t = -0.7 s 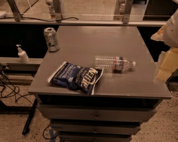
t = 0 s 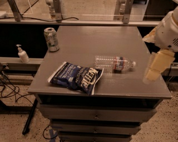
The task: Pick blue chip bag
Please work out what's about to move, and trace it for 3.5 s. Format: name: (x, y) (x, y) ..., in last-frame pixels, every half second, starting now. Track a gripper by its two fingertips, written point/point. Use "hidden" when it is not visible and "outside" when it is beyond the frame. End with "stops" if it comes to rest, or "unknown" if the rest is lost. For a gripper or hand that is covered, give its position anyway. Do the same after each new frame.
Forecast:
blue chip bag: (76, 78) (76, 78) (76, 78) (76, 78) (76, 78) (76, 77) (74, 75) (72, 73)
robot gripper: (146, 82)/(143, 39) (122, 85)/(120, 43) (97, 87)/(96, 47) (78, 90)/(78, 52) (72, 93)/(71, 60) (67, 93)/(66, 65) (66, 86)/(65, 67) (65, 78)/(64, 68)

